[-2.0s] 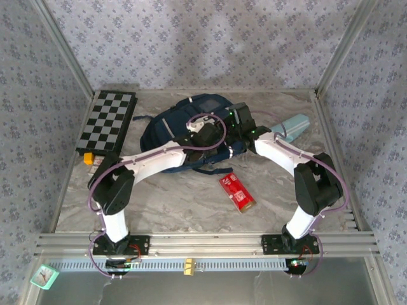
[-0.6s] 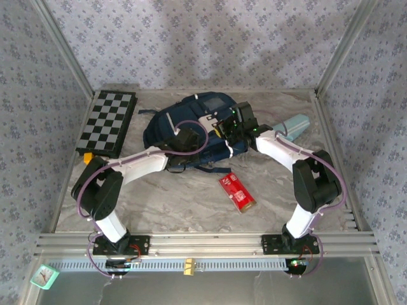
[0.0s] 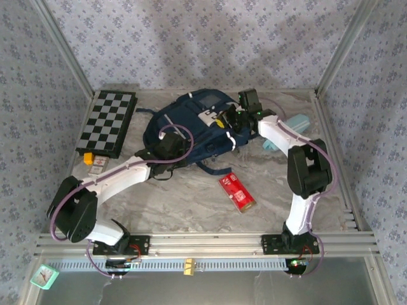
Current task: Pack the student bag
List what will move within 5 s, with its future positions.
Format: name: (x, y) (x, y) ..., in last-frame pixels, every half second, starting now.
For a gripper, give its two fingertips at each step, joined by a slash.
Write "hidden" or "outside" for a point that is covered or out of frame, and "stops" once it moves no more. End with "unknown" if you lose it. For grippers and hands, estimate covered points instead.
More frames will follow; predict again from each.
left gripper: (184, 158)/(182, 161) (190, 158)/(188, 161) (187, 156)/(185, 160) (185, 155)/(182, 159) (186, 153)/(183, 158) (193, 152)/(188, 159) (196, 151)/(191, 159) (195, 151)/(189, 159) (197, 151)/(191, 159) (199, 149)/(194, 156) (198, 147)/(194, 152)
right gripper: (216, 119)/(221, 126) (218, 124)/(226, 137) (208, 128)/(217, 140) (199, 133)/(207, 142) (195, 133)/(201, 142) (197, 129)/(202, 138) stops

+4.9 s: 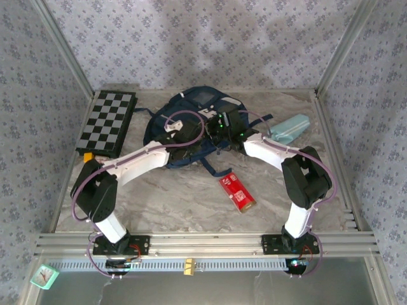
navy blue backpack: (193, 126) (193, 126) (193, 128) (193, 128) (193, 128) (193, 128) (193, 130) (188, 133) (188, 134) (190, 134) (193, 135)
left gripper: (199, 147)/(195, 152) (195, 149)/(191, 153) (189, 149)/(187, 153) (189, 150)/(187, 154) (185, 152)/(183, 156) (181, 155)/(179, 159) (177, 156)/(176, 159) (196, 159)/(195, 163) (196, 159)/(194, 163) (186, 161)/(185, 164) (175, 164)/(174, 167)
right gripper: (198, 126)/(202, 135) (198, 127)/(202, 136) (196, 129)/(201, 137) (196, 129)/(202, 137) (196, 129)/(202, 137) (196, 129)/(202, 137) (200, 130)/(207, 137) (203, 116)/(211, 125) (200, 134)/(208, 146) (206, 138)/(210, 144) (213, 127)/(220, 137)

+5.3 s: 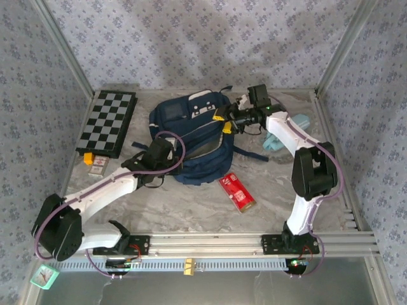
left gripper: (180, 165)/(179, 168) (180, 164)/(179, 167) (180, 163)/(179, 166) (169, 157)/(168, 160) (162, 155)/(161, 158) (163, 158)/(162, 161) (162, 159)/(162, 163) (158, 158)/(158, 163) (162, 153)/(162, 163) (179, 150)/(176, 160) (191, 152)/(185, 163)
right gripper: (214, 117)/(224, 132) (205, 126)/(213, 137) (196, 136)/(202, 142) (200, 134)/(207, 140) (204, 135)/(210, 140) (205, 133)/(212, 138) (210, 129)/(217, 135) (229, 126)/(237, 136) (267, 129)/(285, 145) (275, 131)/(294, 151) (270, 130)/(284, 144)

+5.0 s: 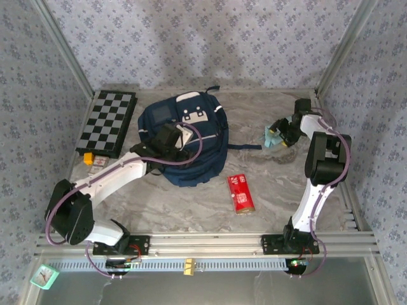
light blue pencil case: (286, 130) (285, 130) (257, 134) (230, 137) (202, 141) (198, 141) (194, 140) hidden hidden hidden hidden
left gripper: (191, 152)/(185, 163) (206, 160)/(198, 170) (205, 147)/(199, 155) (204, 135)/(200, 141) (203, 122)/(201, 126) (202, 122)/(200, 126) (202, 122)/(200, 126) (201, 127)/(198, 134) (191, 132)/(188, 144) (159, 137)/(158, 150) (164, 143)/(158, 157)
right gripper: (270, 130)/(284, 144) (275, 137)/(281, 143) (251, 139)/(257, 144) (227, 140)/(232, 146) (203, 142)/(208, 147) (205, 137)/(213, 144) (199, 140)/(203, 149) (209, 139)/(211, 147) (215, 141)/(218, 148) (196, 154)/(202, 162) (192, 152)/(203, 160)

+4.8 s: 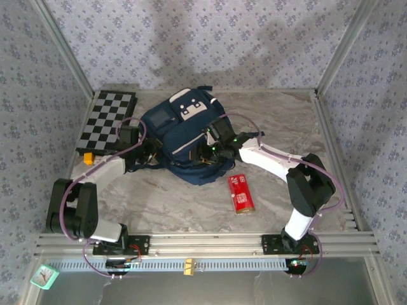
navy blue backpack: (189, 135) (191, 134) (192, 133) (194, 132) stops
left gripper: (159, 141)/(155, 156) (170, 146)/(164, 158) (180, 151)/(176, 161) (185, 153)/(182, 160) (189, 152)/(187, 159) (190, 151)/(188, 158) (190, 150)/(187, 156) (190, 149)/(187, 155) (186, 147)/(184, 153) stops
right gripper: (191, 153)/(201, 161) (195, 149)/(206, 157) (200, 148)/(212, 156) (206, 147)/(217, 155) (213, 135)/(223, 142) (206, 148)/(213, 155) (196, 159)/(202, 166) (188, 155)/(194, 163) (182, 152)/(189, 161) (191, 151)/(197, 161) (182, 153)/(188, 162)

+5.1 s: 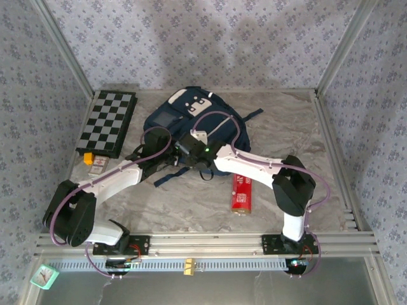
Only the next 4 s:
left gripper: (186, 144)/(184, 151) (186, 144)/(184, 151) (186, 144)/(184, 151) (185, 144)/(183, 151) (180, 137)/(178, 144) (184, 143)/(179, 157) (189, 148)/(184, 163) (193, 151)/(189, 160) (188, 150)/(185, 157)
right gripper: (179, 153)/(185, 163) (177, 153)/(184, 161) (182, 154)/(187, 161) (202, 156)/(206, 165) (201, 155)/(204, 165) (197, 158)/(200, 166) (195, 159)/(198, 167) (196, 159)/(198, 167) (210, 159)/(212, 167)

